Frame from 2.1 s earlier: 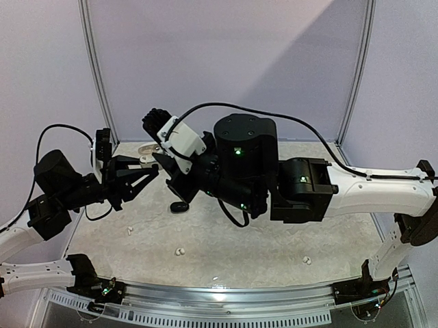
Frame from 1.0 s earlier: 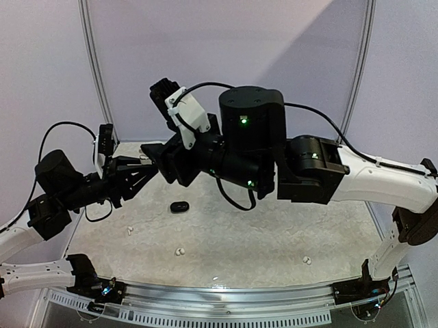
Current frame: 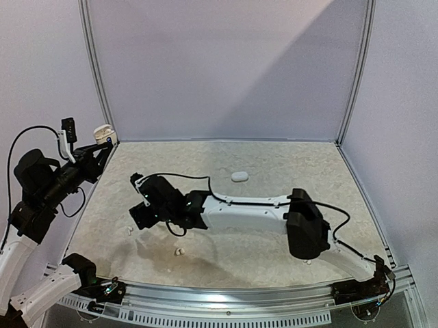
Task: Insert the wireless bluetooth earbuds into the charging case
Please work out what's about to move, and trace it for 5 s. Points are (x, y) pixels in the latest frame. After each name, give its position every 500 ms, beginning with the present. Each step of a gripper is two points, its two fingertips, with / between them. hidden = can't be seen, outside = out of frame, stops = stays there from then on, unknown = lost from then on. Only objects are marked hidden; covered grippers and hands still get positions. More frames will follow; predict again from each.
cream earbud charging case: (105, 136) (113, 143) (119, 140) (124, 136) (133, 133) (142, 133) (147, 133) (150, 134) (151, 133) (161, 134) (171, 135)
robot's left gripper: (108, 144)/(112, 144) (115, 152)/(119, 152) (121, 153)/(124, 153) (126, 143)/(128, 144) (135, 143)/(136, 144) (146, 143)/(144, 146) (151, 142)/(148, 146) (154, 144)/(151, 147) (154, 143)/(151, 146) (155, 142)/(151, 146) (158, 143)/(150, 154)
robot's right gripper: (131, 214)/(151, 201) (123, 227)/(138, 214) (129, 237)/(143, 222) (138, 202)/(157, 184) (169, 200)/(186, 184) (164, 150)/(180, 138) (159, 142)/(171, 132) (154, 141)/(160, 136) (153, 140)/(159, 135) (153, 140)/(158, 136) (162, 151)/(167, 147)

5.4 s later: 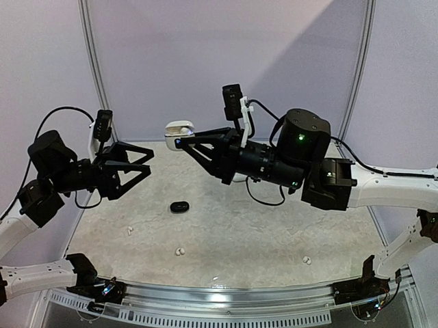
cream earbud charging case: (179, 136) (207, 146) (213, 153) (214, 155) (216, 153) (220, 148) (238, 143) (255, 139) (257, 141) (257, 139) (250, 121)
cream wireless earbud: (130, 230) (130, 230) (130, 230) (129, 231) (128, 232) (141, 223) (180, 223) hidden hidden (214, 234) (214, 234)
robot's left gripper: (152, 152)/(149, 167) (122, 193)/(140, 194) (115, 219)/(132, 221) (124, 227)/(136, 228) (126, 231)/(132, 231) (131, 230)/(136, 230) (189, 214)/(193, 215) (213, 232)/(217, 234) (207, 229)/(224, 236) (214, 203)/(238, 213) (163, 162)/(167, 189)
robot's right gripper: (183, 142)/(187, 138) (211, 150)/(216, 147) (215, 159)/(220, 156) (216, 160)/(221, 157) (217, 159)/(222, 156) (223, 152)/(228, 149) (231, 153)/(236, 151) (257, 144)/(261, 142) (257, 147)/(262, 145) (258, 145)/(264, 143) (251, 125)/(257, 124)

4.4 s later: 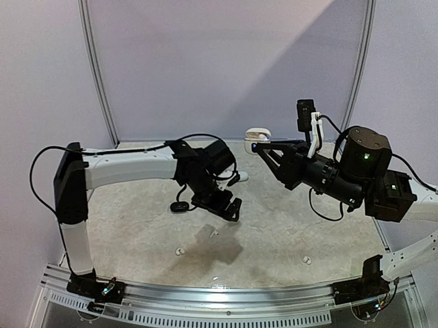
cream earbud charging case: (257, 141) (255, 122) (217, 116) (185, 131) (172, 138) (166, 142) (166, 141) (166, 140) (166, 139) (167, 144) (170, 166)
robot's left gripper: (213, 209)/(237, 219) (173, 164)/(181, 188) (158, 167)/(153, 193) (167, 160)/(155, 186) (161, 150)/(153, 165) (166, 151)/(161, 159) (167, 150)/(163, 157) (167, 148)/(162, 157) (167, 148)/(163, 155) (167, 151)/(164, 158) (168, 171)/(166, 179)
robot's right gripper: (258, 146)/(263, 145) (254, 127)/(260, 126) (217, 122)/(222, 120) (187, 142)/(191, 135) (174, 150)/(177, 143) (171, 150)/(174, 143) (171, 148)/(174, 141) (171, 147)/(174, 140) (171, 147)/(175, 140) (170, 153)/(177, 139) (175, 164)/(189, 141)

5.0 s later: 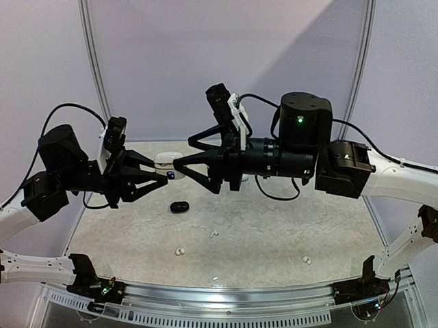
cream earbud charging case: (170, 166) (173, 171) (174, 177) (174, 183) (173, 189) (174, 193) (174, 194) (162, 182) (151, 172) stops
robot's left gripper: (168, 171)/(166, 179) (171, 176)/(169, 183) (172, 177)/(170, 185) (170, 183)/(168, 192) (168, 192)/(166, 202) (172, 204)/(170, 212) (171, 195)/(170, 201) (153, 181)/(154, 185) stops
robot's right gripper: (175, 164)/(189, 141) (174, 170)/(191, 141) (164, 179)/(181, 149) (166, 184)/(183, 155) (169, 177)/(187, 151) (172, 173)/(191, 151) (173, 161)/(194, 144) (201, 185)/(220, 182) (207, 225)/(225, 220) (209, 234)/(226, 229) (218, 237)/(234, 231)

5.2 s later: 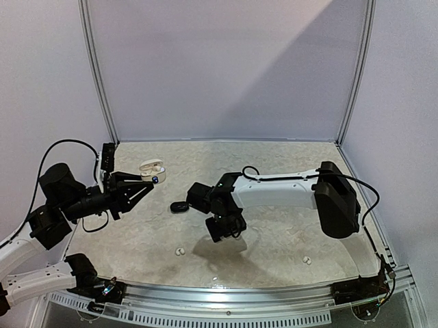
cream earbud charging case: (153, 172) (153, 172) (153, 172) (151, 165) (149, 157) (148, 154) (146, 152) (146, 152) (148, 152) stops
robot's left gripper: (151, 179)/(153, 184) (151, 179)/(153, 184) (151, 180)/(153, 184) (151, 179)/(153, 184) (148, 166)/(151, 171) (148, 158)/(152, 162) (146, 155)/(150, 159) (147, 154)/(151, 158) (148, 154)/(152, 158) stops
robot's right gripper: (218, 238)/(234, 231) (213, 237)/(225, 231) (213, 235)/(221, 232) (216, 233)/(219, 231) (188, 167)/(193, 167) (137, 137)/(142, 137) (133, 141)/(137, 141) (135, 143)/(140, 144) (138, 144)/(143, 144) (141, 144)/(146, 144) (142, 143)/(148, 145)

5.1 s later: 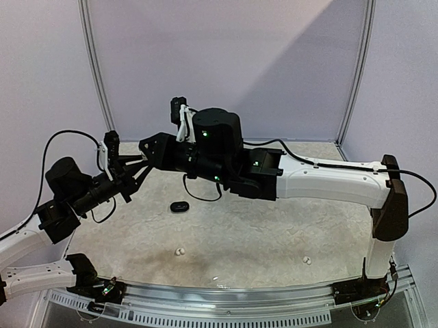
cream earbud charging case: (151, 154) (147, 148) (138, 143) (129, 146) (128, 146) (129, 146) (129, 146) (130, 147) stops
cream wireless earbud: hidden hidden (176, 237) hidden hidden hidden hidden hidden hidden (214, 269) hidden
robot's left gripper: (150, 157)/(153, 161) (150, 156)/(154, 160) (138, 151)/(143, 154) (126, 154)/(131, 156) (126, 155)/(131, 156) (127, 155)/(132, 157) (128, 155)/(132, 156) stops
robot's right gripper: (142, 144)/(148, 145) (143, 143)/(149, 144) (151, 143)/(159, 142) (163, 200)/(182, 197) (172, 243)/(188, 236) (176, 240)/(182, 236) (179, 240)/(182, 237) (213, 257)/(216, 254) (219, 278)/(221, 266) (232, 279)/(235, 273) (207, 277)/(207, 277)

